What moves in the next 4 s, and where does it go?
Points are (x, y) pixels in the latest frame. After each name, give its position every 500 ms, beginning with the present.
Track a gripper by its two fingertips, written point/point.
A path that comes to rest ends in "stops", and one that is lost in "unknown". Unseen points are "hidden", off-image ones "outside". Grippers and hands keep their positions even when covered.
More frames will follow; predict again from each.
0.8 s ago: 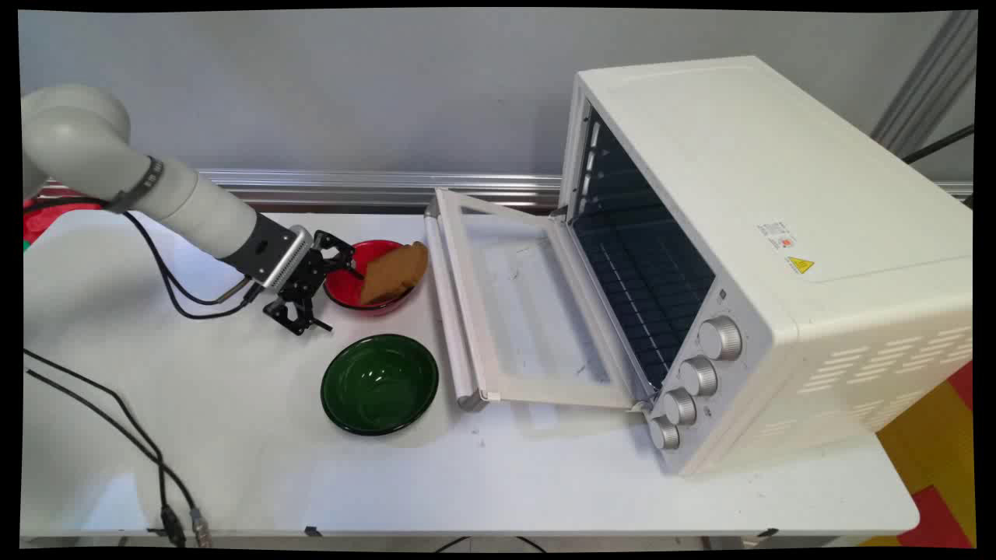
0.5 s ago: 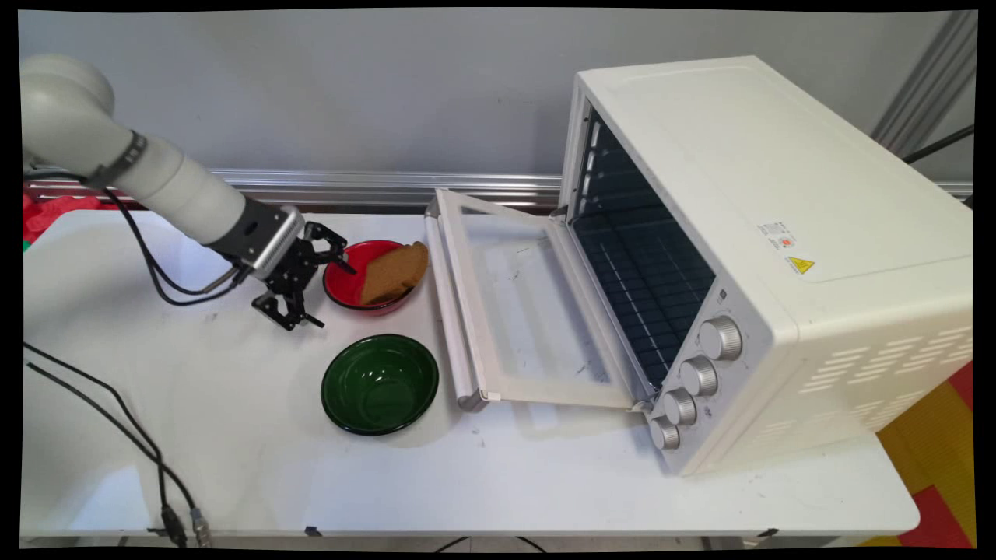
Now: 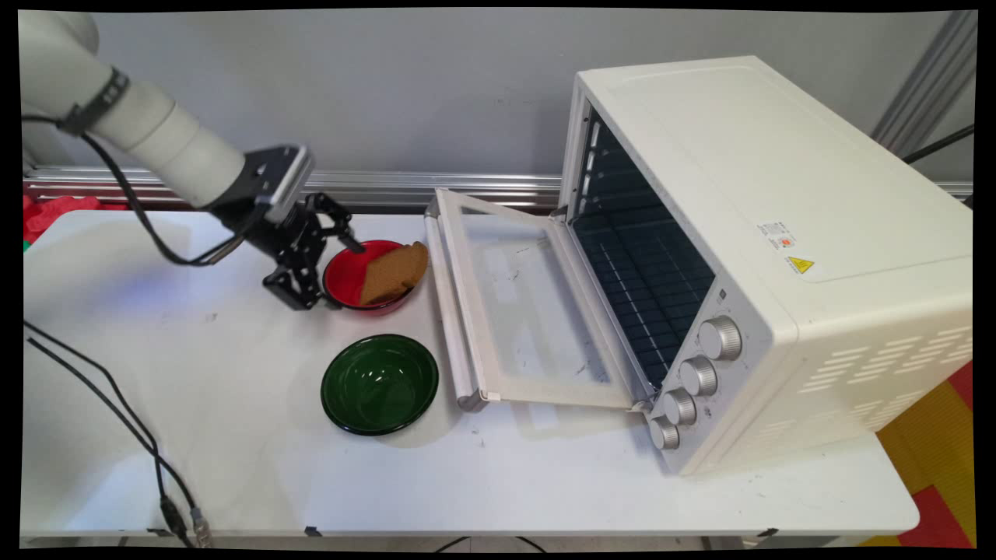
white oven door with glass window: (523, 299) (523, 299) (523, 299) (523, 299) (523, 299) (523, 299) (526, 297) (535, 283) (560, 263)
black robot gripper: (338, 306)/(363, 250) (360, 290)/(367, 236) (372, 293)/(376, 262) (386, 300)/(389, 289) (406, 315)/(410, 309) (431, 323)/(436, 317) (446, 317)/(450, 311) (473, 288)/(476, 282) (507, 248)/(510, 242)

